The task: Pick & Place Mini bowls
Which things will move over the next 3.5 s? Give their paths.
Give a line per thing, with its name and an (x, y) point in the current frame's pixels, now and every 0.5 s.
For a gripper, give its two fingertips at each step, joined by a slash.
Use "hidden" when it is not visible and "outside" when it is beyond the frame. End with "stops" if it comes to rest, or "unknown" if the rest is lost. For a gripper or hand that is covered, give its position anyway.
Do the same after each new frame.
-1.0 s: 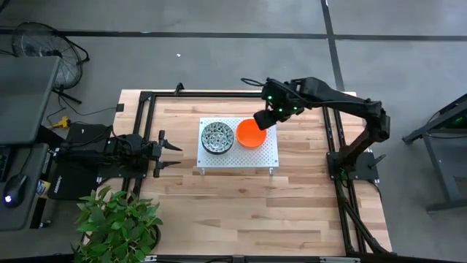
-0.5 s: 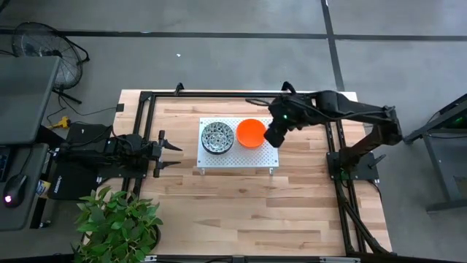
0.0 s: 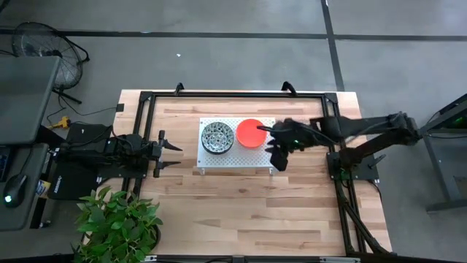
robot's right gripper: (265, 150)/(267, 144) (278, 159)/(278, 155) (292, 157)/(291, 153) (299, 158)/(297, 153) (297, 154)/(296, 149) stops

